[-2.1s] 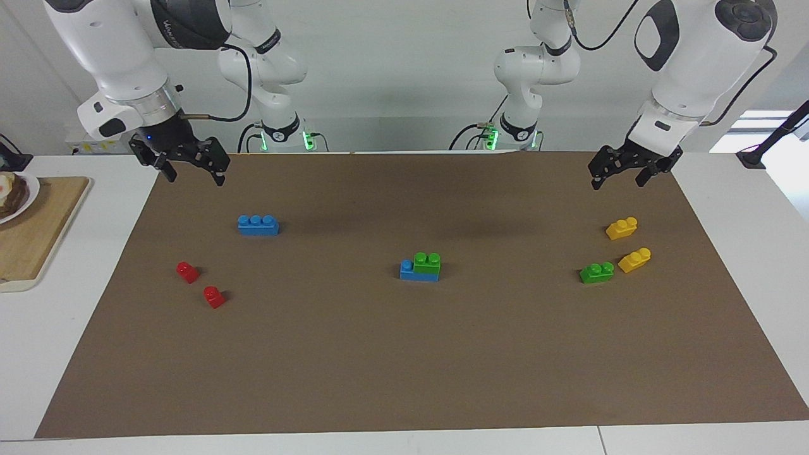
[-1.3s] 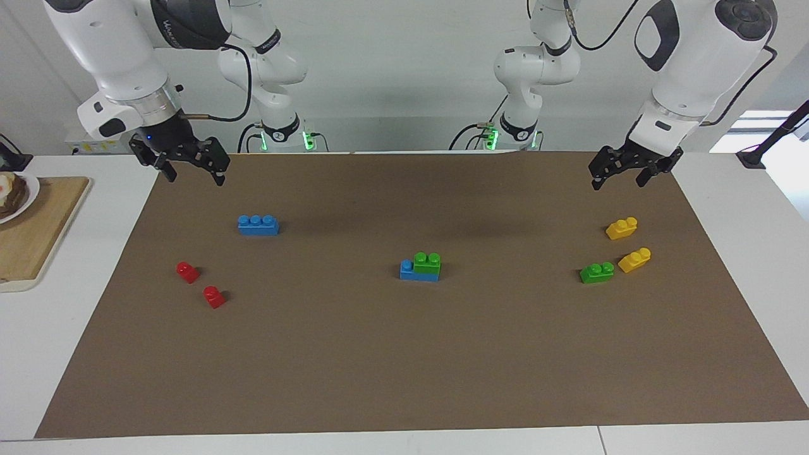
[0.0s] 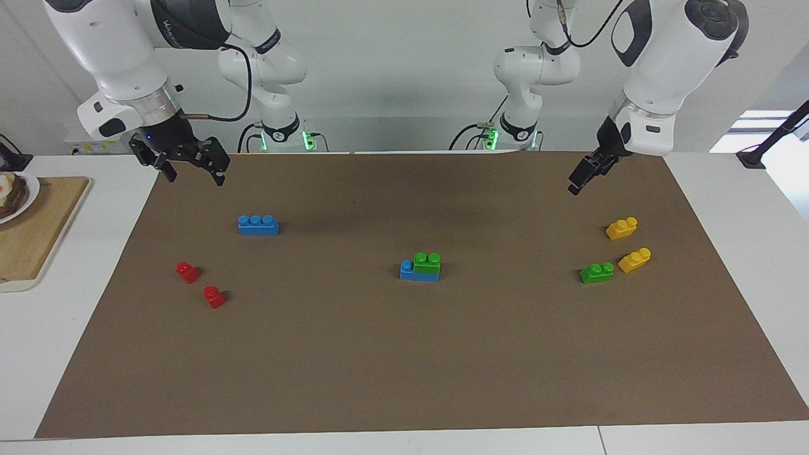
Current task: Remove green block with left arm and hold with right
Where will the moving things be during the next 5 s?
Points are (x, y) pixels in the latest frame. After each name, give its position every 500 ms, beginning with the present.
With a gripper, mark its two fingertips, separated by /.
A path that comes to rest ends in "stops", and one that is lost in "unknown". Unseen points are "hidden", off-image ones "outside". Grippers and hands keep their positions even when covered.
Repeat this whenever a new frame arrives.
robot's left gripper: (576, 191)/(601, 173) (552, 199)/(560, 172) (535, 205)/(530, 176) (490, 215)/(487, 186) (449, 233)/(449, 204) (432, 256)/(432, 225) (428, 267)/(427, 235) (434, 273)/(429, 242) stops
robot's right gripper: (175, 178)/(220, 182) (170, 180)/(215, 183) (215, 176)/(242, 196) (267, 189)/(274, 218) (320, 214)/(321, 247) (354, 226)/(353, 259) (373, 231)/(374, 263) (386, 239)/(387, 270) (397, 246)/(398, 276) (399, 251)/(399, 281) (410, 254)/(410, 283)

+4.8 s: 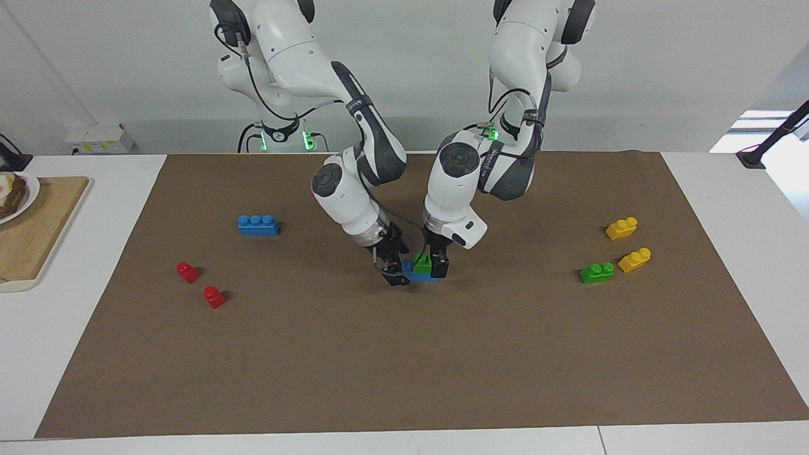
green block: (427, 263) (427, 263) (426, 263) (426, 264) (426, 264) (429, 261) (439, 254) (475, 234) (529, 214) (581, 204) (598, 219)
long blue block: (420, 272) (420, 272) (420, 272) (420, 273) (420, 274) (423, 272) (423, 273) (411, 277) (359, 283) (284, 280) (265, 278)
robot's left gripper: (435, 276)/(430, 246) (434, 277)/(429, 246) (429, 274)/(425, 244) (429, 274)/(425, 244) (429, 273)/(425, 248) (431, 270)/(429, 259) (436, 265)/(434, 253) (476, 241)/(475, 229) (534, 222)/(538, 212) (579, 208)/(589, 203) (593, 219)/(604, 217)
robot's right gripper: (406, 254)/(407, 283) (410, 255)/(411, 283) (408, 260)/(409, 285) (407, 271)/(407, 281) (408, 272)/(408, 282) (410, 270)/(410, 281) (410, 271)/(410, 282) (405, 276)/(404, 287) (346, 281)/(345, 293) (267, 280)/(265, 292) (257, 277)/(255, 289)

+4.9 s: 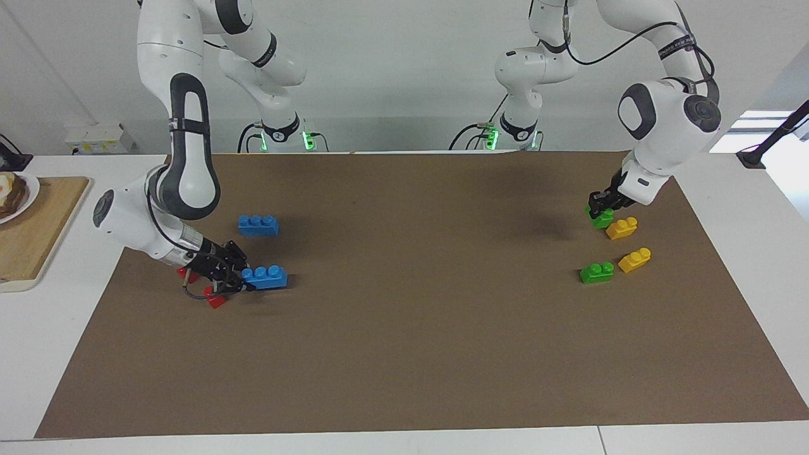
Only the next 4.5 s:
green block: (600, 216) (587, 231) (581, 236) stops
robot's left gripper: (595, 215)/(606, 213) (578, 235)/(589, 234) (575, 239)/(586, 237) (571, 240)/(583, 238) (567, 239)/(597, 233) (586, 220)/(618, 214) (608, 198)/(644, 192) (619, 192)/(656, 186) (609, 194)/(647, 189) (609, 194)/(647, 189)
robot's right gripper: (255, 277)/(254, 289) (261, 276)/(259, 287) (260, 275)/(258, 289) (256, 262)/(252, 293) (232, 246)/(232, 277) (207, 229)/(237, 245) (182, 202)/(226, 207) (178, 200)/(223, 203) stops

